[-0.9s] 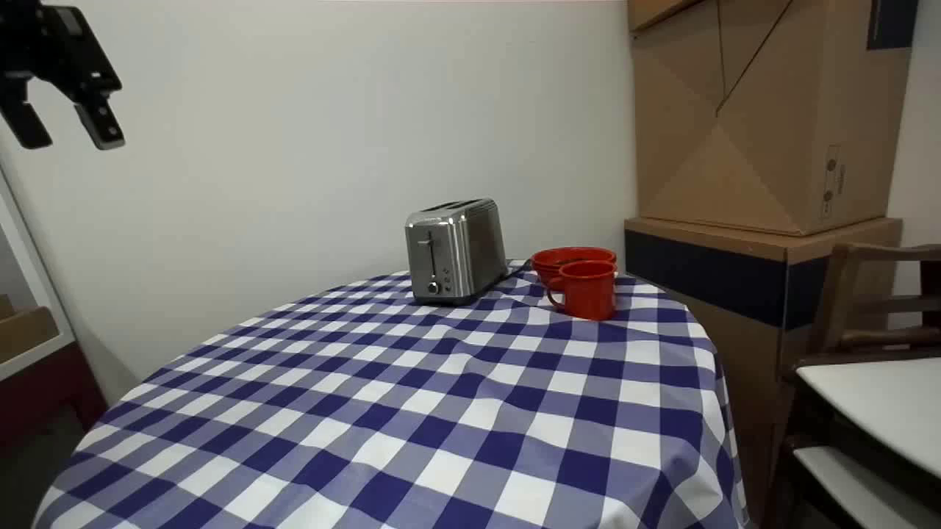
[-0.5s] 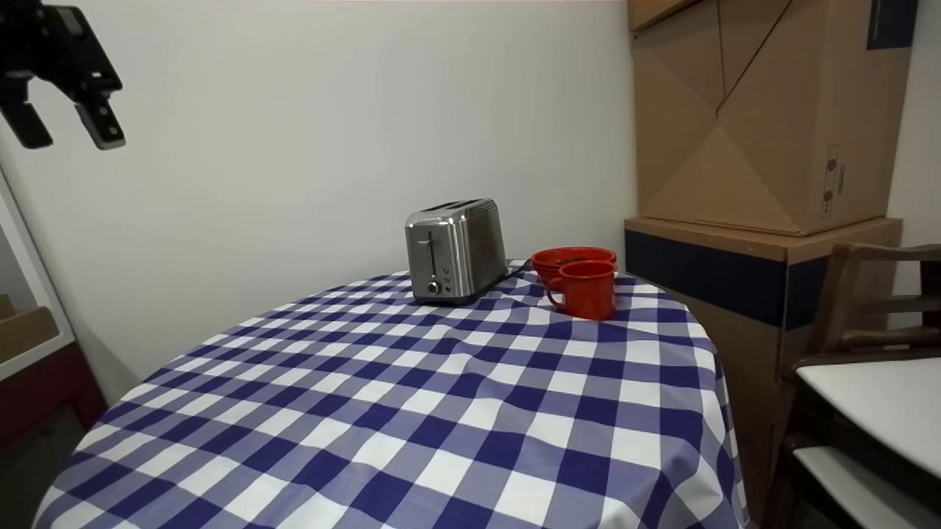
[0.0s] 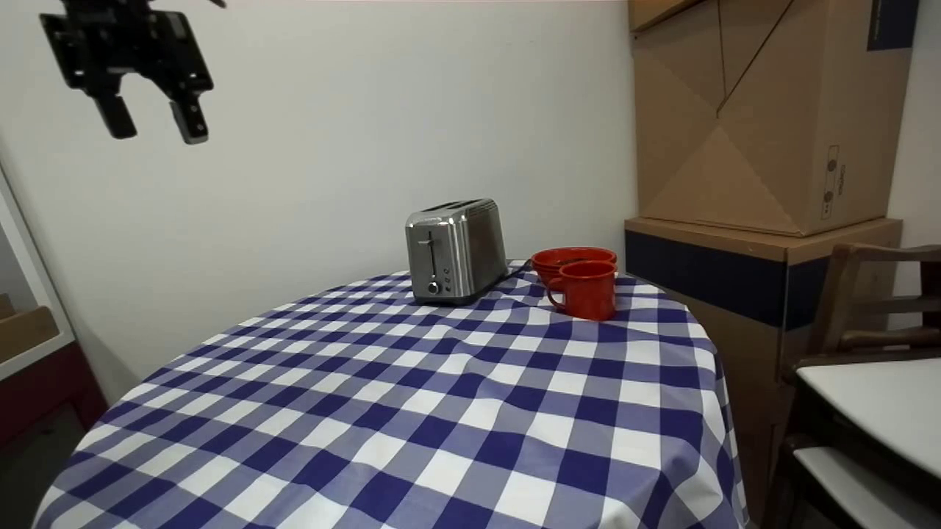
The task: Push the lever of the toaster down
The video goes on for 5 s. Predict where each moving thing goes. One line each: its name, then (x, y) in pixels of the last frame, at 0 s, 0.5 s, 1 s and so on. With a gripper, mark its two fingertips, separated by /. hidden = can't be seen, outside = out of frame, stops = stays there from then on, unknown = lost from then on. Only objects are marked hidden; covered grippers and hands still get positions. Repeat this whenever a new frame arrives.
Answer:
toaster lever: (423, 242) (423, 242) (423, 242) (423, 242) (423, 242) (423, 242) (424, 244) (426, 257) (429, 273) stops
gripper: (194, 143)/(129, 139) (325, 133)/(261, 130) (399, 146)/(345, 147) (428, 181)/(383, 181) (432, 205)/(415, 205) (435, 220)/(434, 220) (430, 228)/(429, 228) (426, 253)/(426, 253) (429, 272)/(428, 272) (428, 271)/(428, 271) (425, 251)/(424, 251)

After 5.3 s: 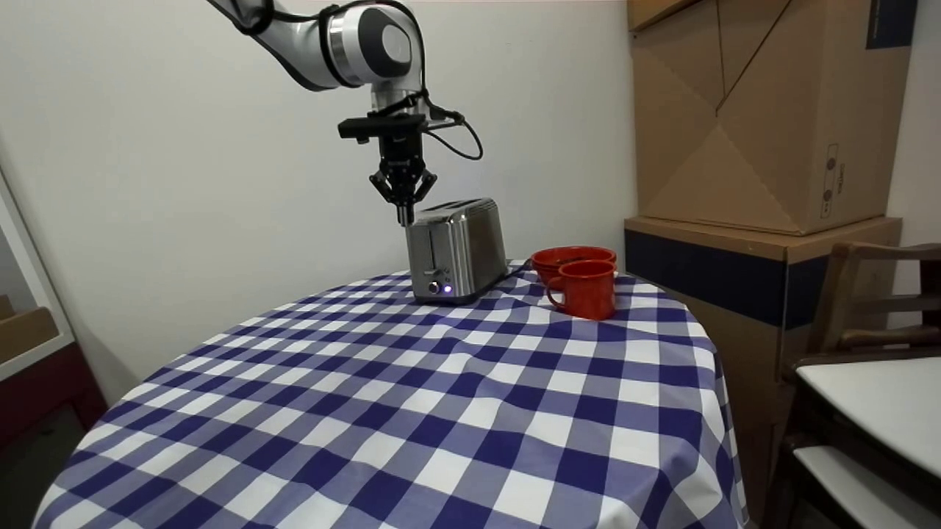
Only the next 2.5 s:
gripper: (409, 228)/(408, 228) (397, 218)/(397, 218) (359, 222)/(359, 222) (330, 220)/(324, 220) (278, 221)/(237, 225) (253, 185)/(192, 193)

